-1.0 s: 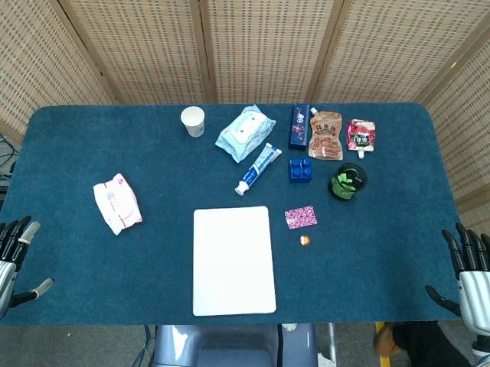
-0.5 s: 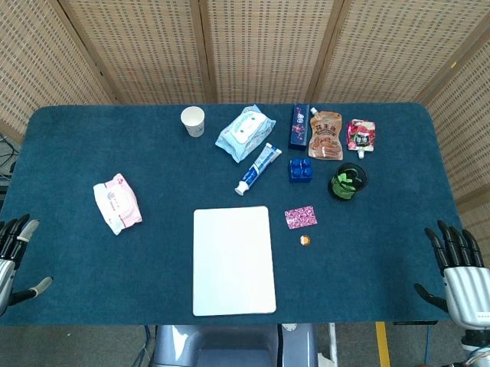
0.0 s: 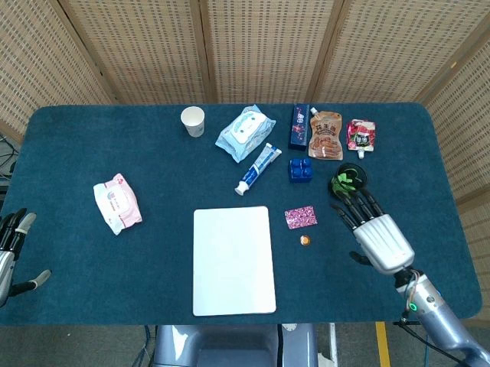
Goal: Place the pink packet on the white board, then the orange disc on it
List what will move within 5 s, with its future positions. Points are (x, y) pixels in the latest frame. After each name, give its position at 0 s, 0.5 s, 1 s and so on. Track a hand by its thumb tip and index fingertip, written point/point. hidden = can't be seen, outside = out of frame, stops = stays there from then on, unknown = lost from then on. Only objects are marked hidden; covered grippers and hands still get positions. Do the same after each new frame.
pink patterned packet: (301, 217) (301, 217) (301, 217) (301, 217) (301, 217) (301, 217) (298, 218) (289, 222) (265, 237) (244, 246) (239, 246)
right robot hand: (351, 254)/(332, 205) (296, 222)/(279, 200) (295, 221)/(281, 200) (300, 221)/(287, 200) (302, 221)/(290, 203) (302, 221)/(291, 204) (300, 222)/(289, 206) (294, 225)/(282, 211) (270, 239)/(258, 224) (252, 249)/(231, 223) (270, 249)/(246, 216)

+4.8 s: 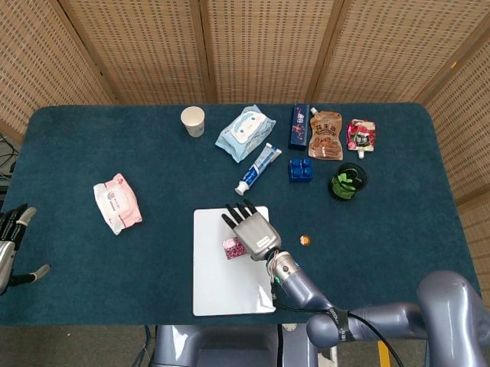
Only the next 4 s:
small orange disc: (305, 240) (305, 240) (305, 240) hidden (306, 241) (303, 241) (283, 240) (248, 243) (240, 242)
left robot hand: (49, 266)/(35, 209) (52, 267)/(41, 210) stops
right robot hand: (251, 252)/(223, 215) (291, 247)/(273, 217) (310, 245)/(299, 222) (307, 247)/(299, 228) (308, 246)/(302, 232) (305, 246)/(300, 233) (286, 246)/(280, 231) (251, 250)/(244, 235) (247, 256)/(231, 226)

